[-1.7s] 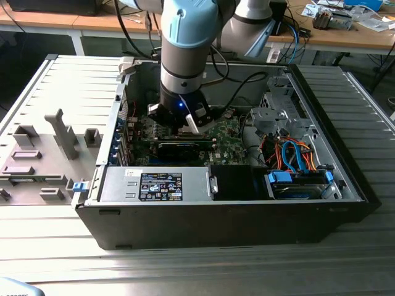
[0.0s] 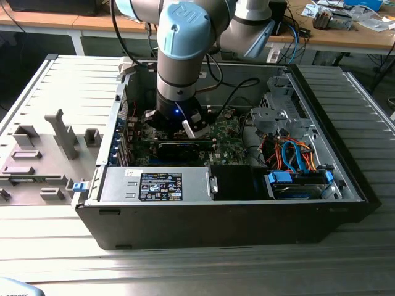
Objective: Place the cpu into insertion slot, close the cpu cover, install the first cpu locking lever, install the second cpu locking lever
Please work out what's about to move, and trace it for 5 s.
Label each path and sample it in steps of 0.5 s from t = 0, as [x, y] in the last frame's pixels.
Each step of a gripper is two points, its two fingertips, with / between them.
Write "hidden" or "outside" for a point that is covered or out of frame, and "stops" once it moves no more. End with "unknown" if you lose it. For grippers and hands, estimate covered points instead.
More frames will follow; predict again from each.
gripper: [172, 137]/[172, 137] [172, 136]/[171, 136] [171, 135]/[171, 135] [171, 136]/[171, 136] [172, 136]/[171, 136] [174, 136]/[174, 136] [178, 134]/[178, 134] [185, 131]/[184, 131] [190, 130]/[190, 130] [196, 129]/[195, 129] [196, 123]/[196, 123]

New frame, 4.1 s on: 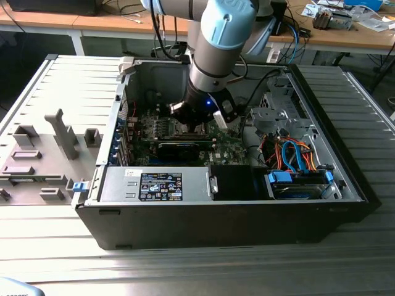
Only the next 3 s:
gripper: [191, 130]/[191, 130] [196, 128]/[196, 128] [196, 123]/[196, 123] [196, 121]/[196, 121] [196, 120]/[196, 120] [196, 118]/[196, 118] [197, 111]/[197, 111]

